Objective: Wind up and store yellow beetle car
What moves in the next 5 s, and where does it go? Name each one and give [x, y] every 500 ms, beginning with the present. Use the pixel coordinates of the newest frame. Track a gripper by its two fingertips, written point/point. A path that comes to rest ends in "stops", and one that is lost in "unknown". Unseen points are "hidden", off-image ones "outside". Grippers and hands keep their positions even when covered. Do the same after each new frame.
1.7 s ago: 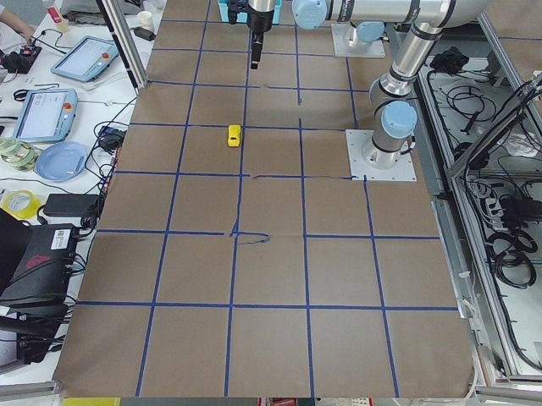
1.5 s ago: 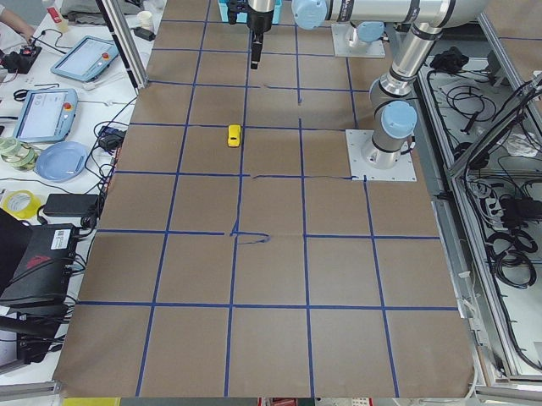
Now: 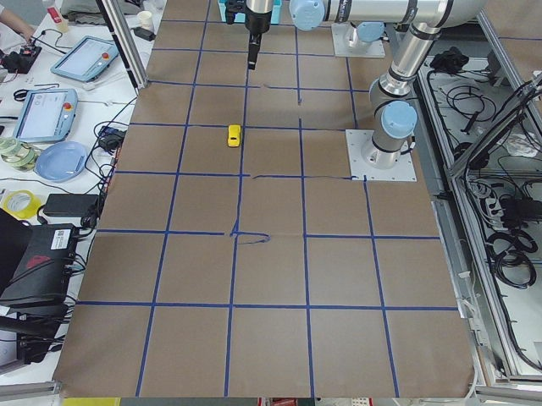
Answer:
robot's left gripper: [252, 70]/[255, 53] [251, 68]/[254, 52] [252, 67]/[254, 51] [250, 69]/[254, 52] [244, 80]/[253, 64] [236, 96]/[250, 81] [229, 107]/[247, 96] [224, 121]/[246, 117] [223, 127]/[245, 127] [223, 131]/[244, 131] [223, 133]/[244, 133]

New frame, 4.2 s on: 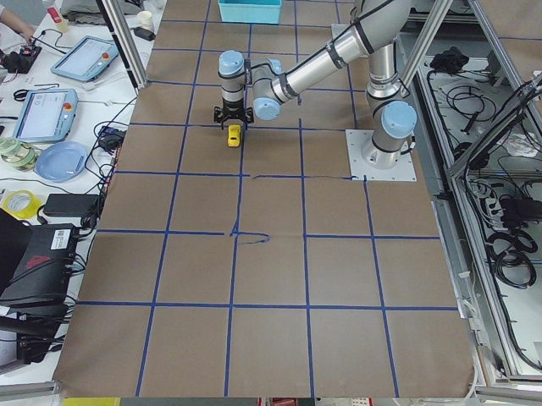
yellow beetle toy car: [234, 135] [234, 135] [234, 135] [234, 135] [234, 136] [233, 141] [234, 148] [234, 157] [235, 165] hidden [241, 84]
robot's left gripper: [224, 129]/[246, 128] [223, 132]/[244, 132] [224, 133]/[244, 133] [226, 134]/[243, 134] [230, 136]/[240, 136] [229, 140]/[239, 140] [231, 150]/[241, 150] [231, 159]/[241, 160] [231, 166]/[242, 167] [225, 163]/[245, 164] [225, 161]/[245, 162]

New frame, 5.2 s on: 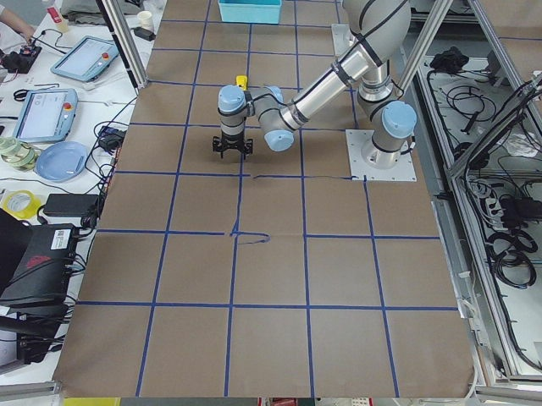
yellow beetle toy car: [241, 84] [244, 51] [245, 34] [246, 30] hidden hidden [246, 30] hidden hidden hidden hidden
robot's left gripper: [224, 158]/[244, 159] [221, 131]/[240, 128] [222, 103]/[238, 93] [228, 86]/[239, 71] [238, 75]/[245, 58] [246, 70]/[249, 53] stops
robot's right gripper: outside outside outside outside outside outside [257, 15]/[241, 9] [257, 22]/[241, 21] [256, 28]/[241, 27] [252, 28]/[244, 28] [247, 20]/[239, 19]

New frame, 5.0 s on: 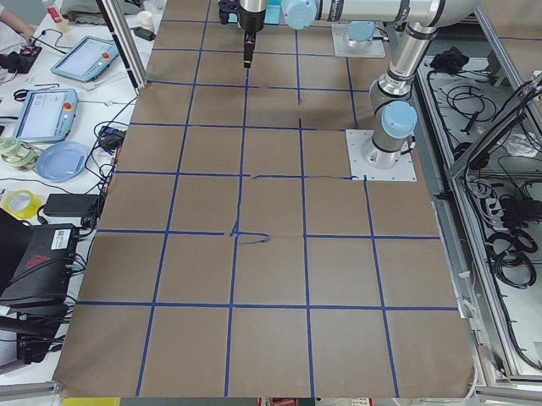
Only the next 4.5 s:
robot's right gripper: [247, 18]/[238, 18] outside outside outside [261, 5]/[252, 4] outside outside outside outside outside

